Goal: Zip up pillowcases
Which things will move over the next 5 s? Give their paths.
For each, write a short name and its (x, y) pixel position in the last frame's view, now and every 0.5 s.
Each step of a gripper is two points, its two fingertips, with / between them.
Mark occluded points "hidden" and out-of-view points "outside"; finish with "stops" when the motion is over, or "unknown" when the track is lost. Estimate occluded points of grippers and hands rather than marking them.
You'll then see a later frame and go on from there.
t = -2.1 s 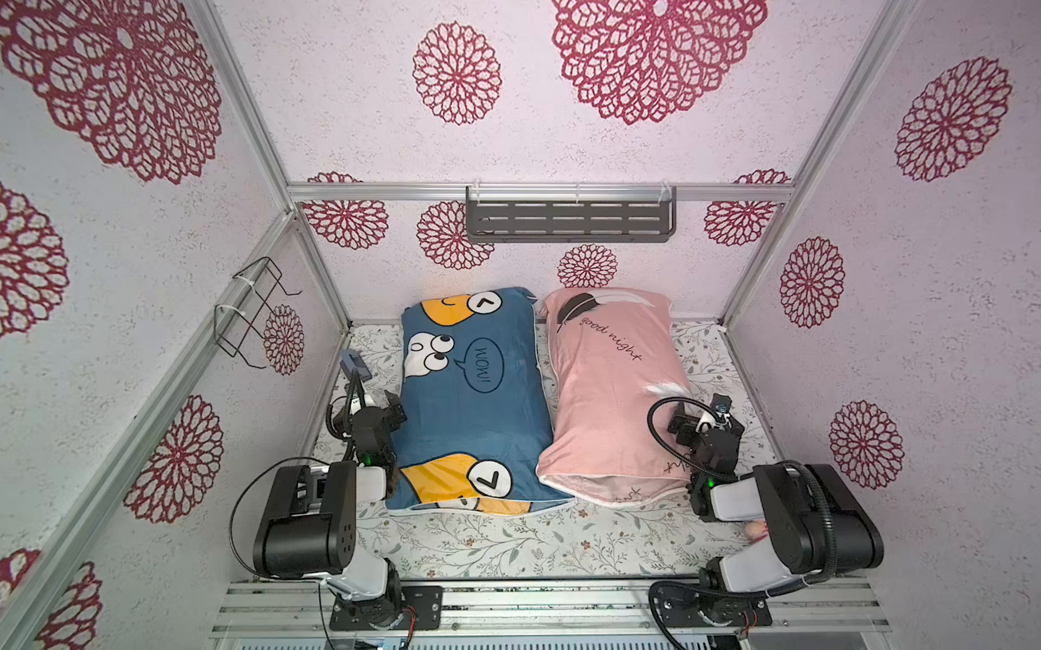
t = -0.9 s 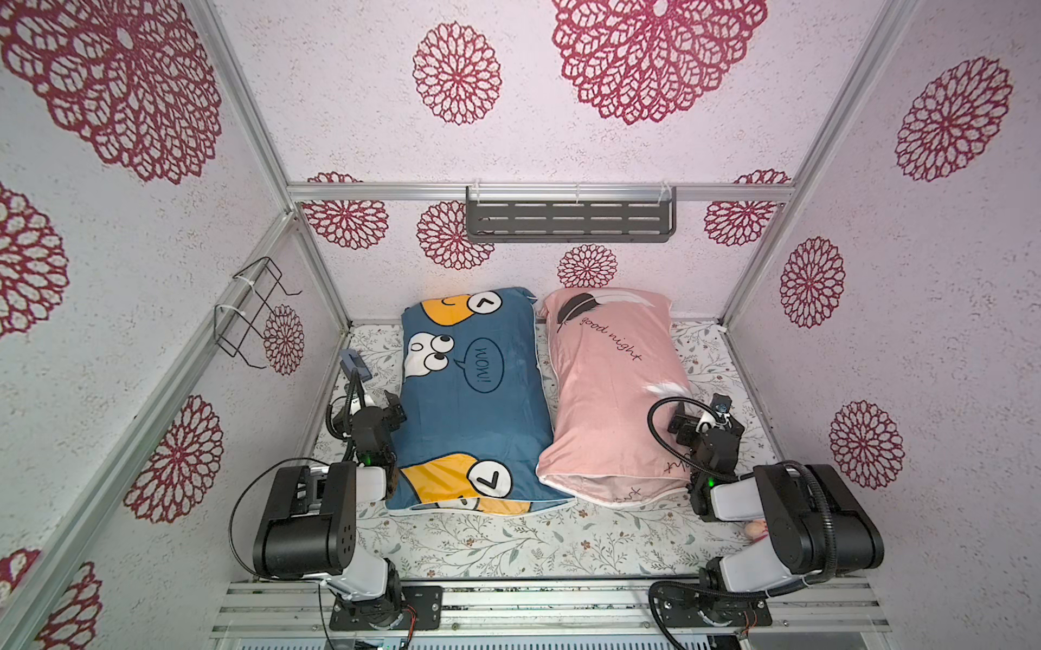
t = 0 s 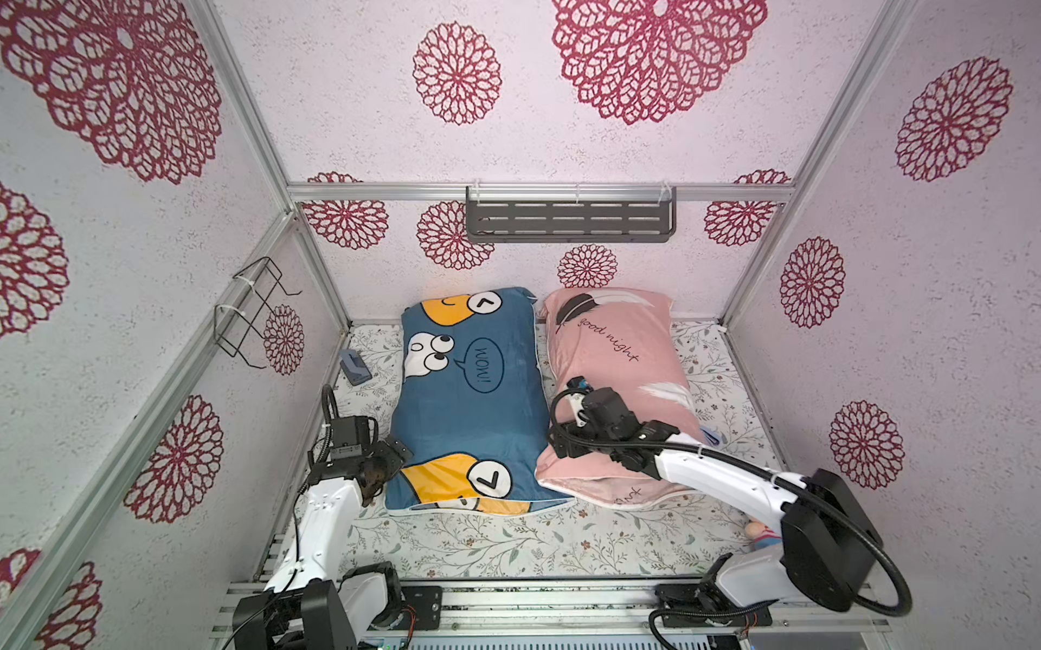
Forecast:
blue cartoon pillow: (472, 401) (472, 401) (483, 390) stops
robot's left gripper: (377, 483)/(406, 451) (404, 485)/(434, 456) (422, 486)/(447, 468) (424, 494)/(453, 478) (444, 479)/(451, 475) (464, 475)/(466, 474) (465, 468)/(466, 467) stops
robot's right gripper: (546, 436)/(576, 427) (504, 453)/(530, 445) (535, 424)/(562, 422) (536, 423)/(563, 422) (537, 423)/(563, 422) (539, 419)/(565, 421) (538, 427)/(564, 427) (490, 466)/(499, 466) (480, 468)/(487, 469) stops

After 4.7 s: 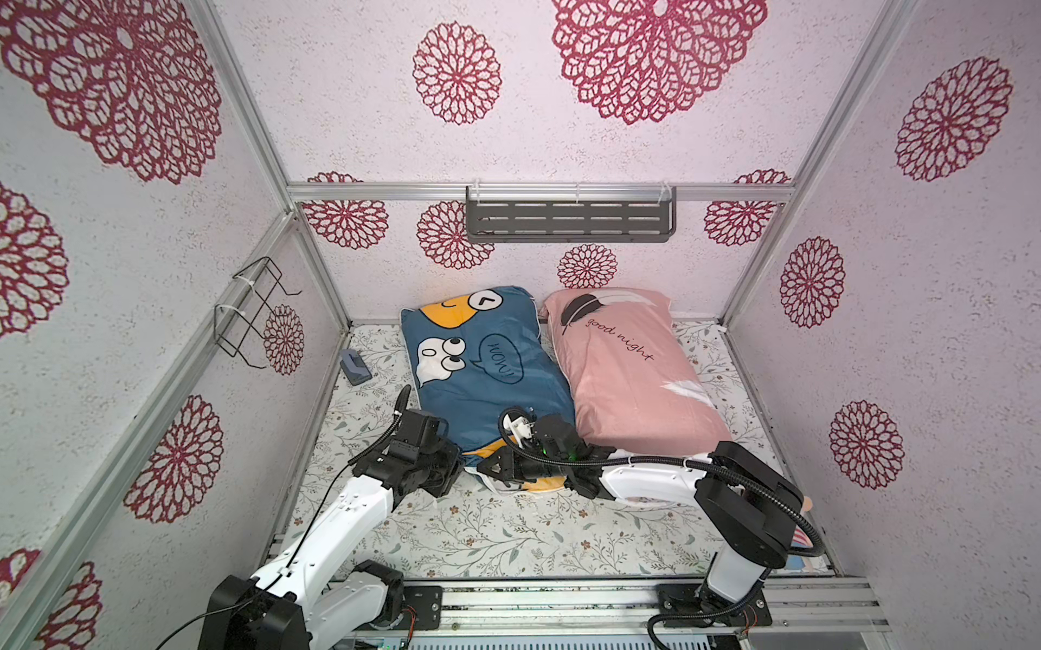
robot's left gripper: (465, 464)/(466, 463) (465, 464)/(466, 463) (465, 464)/(466, 463) (466, 464)/(466, 462) (463, 463)/(464, 462) (440, 467)/(440, 465) (416, 479)/(416, 478) (396, 480)/(396, 479) (378, 479)/(378, 478) (370, 479)/(370, 478) (354, 472)/(363, 442)
robot's right gripper: (478, 466)/(483, 468) (478, 468)/(483, 469) (477, 468)/(481, 469) (478, 469)/(479, 469) (479, 470)/(480, 470) (486, 473)/(487, 473) (501, 478)/(502, 478) (513, 477)/(515, 477) (540, 489)/(542, 489) (561, 502)/(562, 502) (544, 493)/(569, 492)

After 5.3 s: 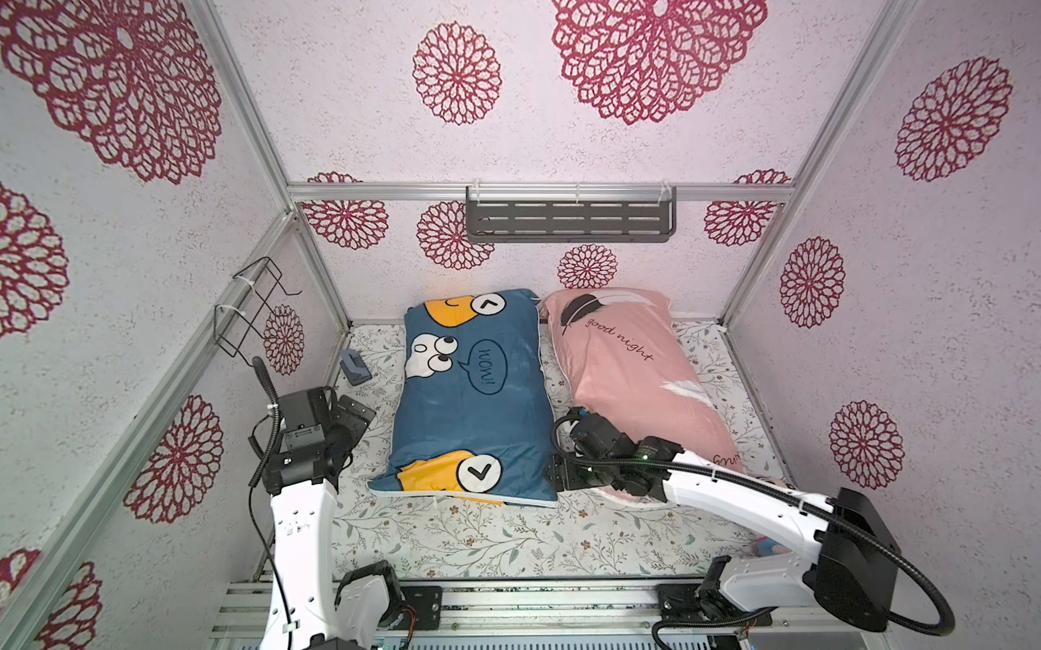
pink good night pillow: (639, 396) (638, 398) (634, 398) (627, 398) (618, 398) stops
robot's left gripper: (339, 447)/(363, 408) (475, 383)/(514, 371) (609, 409)/(640, 409) (591, 403)/(622, 400) (583, 401)/(608, 392) (584, 399)/(607, 388) (583, 399)/(606, 388) (582, 398)/(605, 386) (558, 344)/(585, 333) (616, 434)/(634, 422) (651, 450)/(663, 441)
robot's right gripper: (545, 473)/(578, 469) (658, 413)/(698, 423) (697, 435)/(732, 454) (647, 431)/(676, 446) (665, 436)/(697, 455) (681, 460)/(703, 484) (683, 472)/(691, 485) (685, 477)/(686, 478) (682, 469)/(683, 470) (673, 448)/(673, 449) (671, 437)/(671, 439)

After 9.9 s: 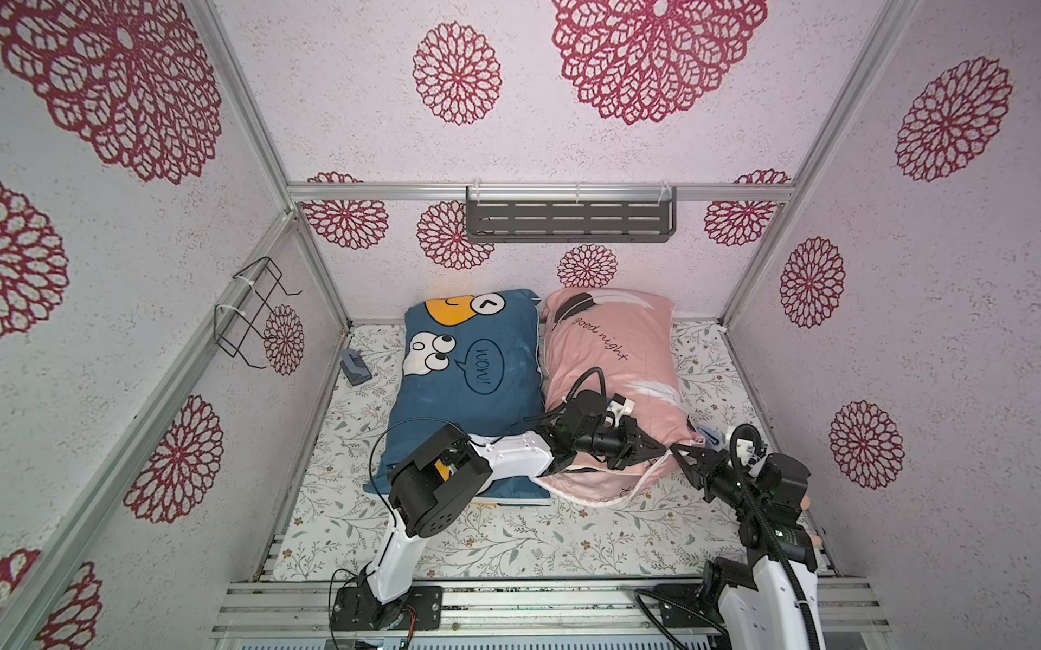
pink good night pillow: (612, 393) (612, 393) (612, 390) (612, 388) (613, 385) stops
robot's left gripper: (665, 452)/(666, 450) (664, 452)/(665, 452) (659, 450)/(659, 449) (649, 454)/(649, 454) (629, 463)/(630, 463) (616, 462)/(617, 461) (603, 463)/(603, 463) (593, 466)/(594, 466) (584, 474)/(585, 474) (573, 482)/(573, 482) (561, 461)/(585, 465)
robot's right gripper: (671, 447)/(671, 448) (672, 447)/(672, 448) (679, 439)/(679, 440) (682, 435)/(682, 436) (690, 419)/(691, 420) (698, 404)/(698, 405) (704, 390)/(704, 391) (710, 379)/(710, 380) (715, 371)/(715, 373) (717, 368)/(717, 369) (706, 397)/(706, 402)

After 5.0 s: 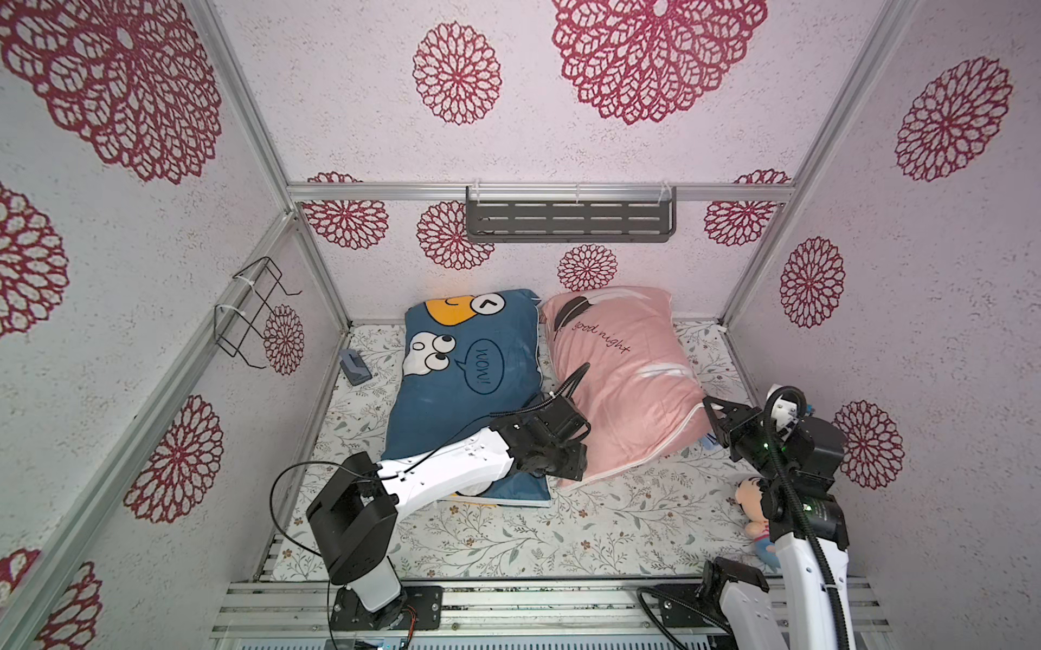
robot's left gripper: (561, 461)/(585, 465) (470, 402)/(501, 399) (336, 414)/(375, 395) (321, 408)/(358, 389) (320, 411)/(359, 392) (326, 414)/(367, 397) (337, 412)/(377, 396) (338, 409)/(378, 393) (355, 407)/(395, 395) (352, 403)/(392, 391) unknown
robot's right gripper: (706, 397)/(706, 402) (714, 388)/(745, 416) (689, 374)/(722, 393) (658, 370)/(690, 383) (657, 366)/(694, 375) (678, 398)/(721, 405) (683, 404)/(726, 415) stops

